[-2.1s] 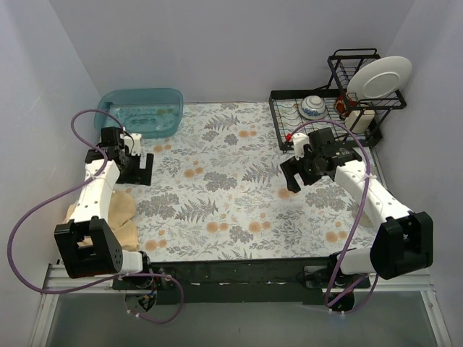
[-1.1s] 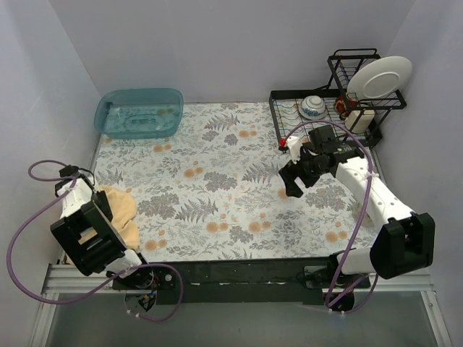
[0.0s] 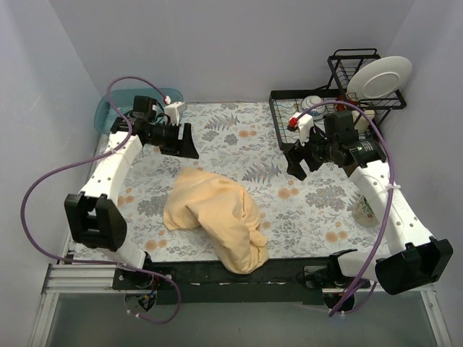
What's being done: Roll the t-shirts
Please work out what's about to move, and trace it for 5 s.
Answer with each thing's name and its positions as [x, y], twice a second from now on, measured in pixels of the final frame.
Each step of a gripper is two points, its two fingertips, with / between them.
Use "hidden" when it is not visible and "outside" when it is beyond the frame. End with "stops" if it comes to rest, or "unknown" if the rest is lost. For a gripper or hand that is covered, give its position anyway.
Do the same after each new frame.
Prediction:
pale yellow t-shirt: [218, 215] [216, 215] [216, 215] [216, 215] [216, 214] [228, 201] [234, 202] [237, 200] [238, 150] [233, 130] [231, 176]
robot's left gripper: [185, 154]/[198, 155] [159, 141]/[182, 142] [149, 155]/[169, 156] [160, 161]/[178, 161] [160, 162]/[178, 162] [173, 181]/[186, 195] [178, 204]/[186, 219] [182, 209]/[182, 210] [177, 109]/[179, 111] [163, 125]/[169, 133] [161, 156]/[180, 178]
robot's right gripper: [287, 171]/[303, 153] [236, 212]/[232, 189] [273, 237]/[265, 217] [269, 246]/[262, 227] [257, 222]/[257, 222] [281, 130]/[281, 130] [288, 137]/[288, 137] [288, 131]/[288, 131] [303, 72]/[303, 72] [291, 97]/[291, 97] [279, 132]/[289, 120]

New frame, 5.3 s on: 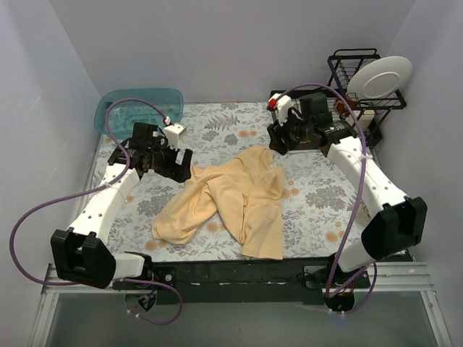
pale yellow t-shirt: [230, 200] [230, 200] [230, 200] [232, 204] [233, 208] [233, 210] [233, 210] [235, 184] [232, 197] stops
robot's left gripper: [170, 166]/[191, 175] [169, 184]/[192, 188] [184, 193]/[192, 195] [189, 177]/[190, 178] [168, 197]/[175, 211] [176, 188]/[190, 196] [171, 179]/[188, 187] [165, 162]/[183, 171] [167, 165]/[185, 174] [166, 178]/[185, 186] [162, 177]/[182, 183]
robot's right gripper: [270, 146]/[279, 136] [271, 167]/[279, 158] [266, 170]/[274, 160] [275, 175]/[275, 174] [289, 199]/[293, 195] [286, 178]/[295, 173] [284, 175]/[285, 174] [264, 145]/[264, 145] [271, 190]/[271, 180] [240, 172]/[245, 164] [226, 172]/[232, 165]

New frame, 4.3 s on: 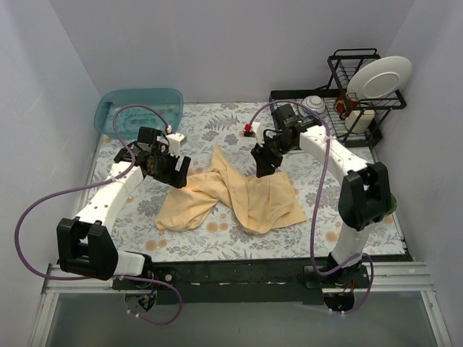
pale yellow t-shirt: [231, 198] [231, 198] [231, 198] [231, 198] [231, 198] [231, 198] [231, 198] [231, 198] [231, 197] [236, 202] [246, 210]
robot's left gripper: [167, 176]/[186, 183] [163, 178]/[183, 184] [161, 177]/[181, 183] [168, 178]/[186, 184] [174, 180]/[191, 184] [163, 174]/[182, 176] [159, 171]/[179, 173] [160, 171]/[179, 172] stops
robot's right gripper: [256, 176]/[260, 168] [228, 166]/[234, 157] [226, 173]/[230, 168] [239, 173]/[240, 172] [254, 206]/[255, 197] [228, 224]/[230, 211] [233, 218]/[238, 207] [234, 213]/[239, 203] [246, 205]/[246, 205] [302, 233]/[298, 225] [280, 190]/[283, 179]

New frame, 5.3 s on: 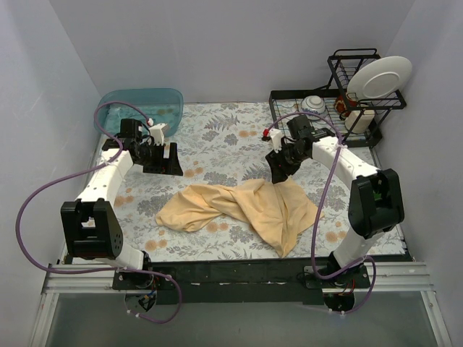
pale yellow t-shirt: [248, 210] [248, 210] [248, 210] [249, 209] [249, 209] [248, 210] [250, 210] [250, 210] [250, 210] [250, 209] [256, 191]
robot's left gripper: [165, 172]/[183, 173] [164, 171]/[182, 173] [164, 172]/[182, 173] [165, 172]/[183, 173] [169, 171]/[185, 171] [170, 171]/[186, 171] [168, 173]/[185, 173] [165, 175]/[183, 175] [164, 179]/[182, 180] [164, 179]/[182, 179] [172, 189]/[188, 189]
robot's right gripper: [272, 182]/[280, 174] [267, 188]/[276, 183] [266, 190]/[274, 187] [269, 180]/[269, 180] [265, 188]/[265, 188] [277, 201]/[281, 196] [294, 195]/[302, 195] [286, 202]/[292, 205] [283, 202]/[287, 206] [284, 199]/[284, 199] [297, 140]/[297, 140]

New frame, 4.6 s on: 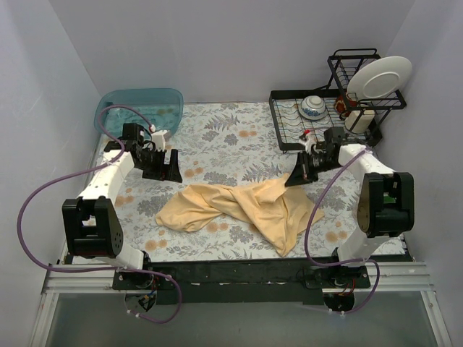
pale yellow t-shirt: [250, 208] [259, 185] [267, 163] [236, 133] [223, 160] [222, 179] [222, 181] [222, 181] [224, 178] [233, 139] [234, 115]
robot's left gripper: [164, 179]/[182, 180] [178, 194]/[192, 193] [186, 160]/[187, 160] [157, 116]/[160, 120] [148, 156]/[167, 171] [167, 198]/[180, 208] [174, 219]/[183, 226] [174, 218]/[179, 221] [177, 183]/[178, 184] [146, 110]/[148, 111] [116, 67]/[119, 68]
robot's right gripper: [286, 184]/[286, 184] [299, 142]/[299, 142] [300, 112]/[300, 112] [304, 82]/[304, 82] [282, 181]/[282, 181] [276, 175]/[276, 175] [273, 173]/[273, 173] [273, 173]/[273, 173] [278, 157]/[278, 157] [327, 78]/[327, 78] [359, 28]/[359, 28]

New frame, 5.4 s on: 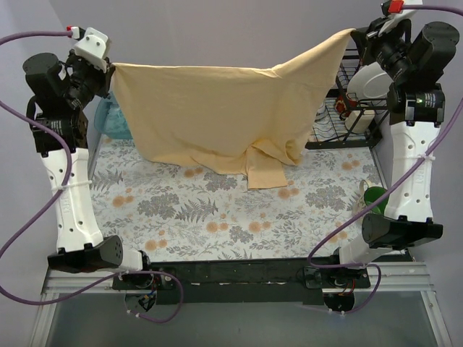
pale yellow t-shirt: [229, 116] [226, 128] [226, 151] [230, 191] [230, 227] [223, 223] [217, 213] [217, 217] [217, 224] [218, 230] [219, 234]
robot's left gripper: [110, 63]/[113, 64] [51, 28]/[56, 29] outside [56, 57]/[61, 58] [155, 164]/[157, 165] [132, 164]/[134, 164] [124, 142]/[126, 142] [134, 157]/[136, 157] [133, 170]/[134, 171] [129, 182]/[130, 184] [125, 196]/[126, 198]
robot's right gripper: [356, 29]/[356, 29] [425, 20]/[425, 20] outside outside [283, 138]/[283, 138] [270, 119]/[270, 119] [272, 112]/[272, 112] [279, 133]/[279, 133] [292, 164]/[292, 164] [299, 180]/[299, 180] [302, 203]/[302, 203]

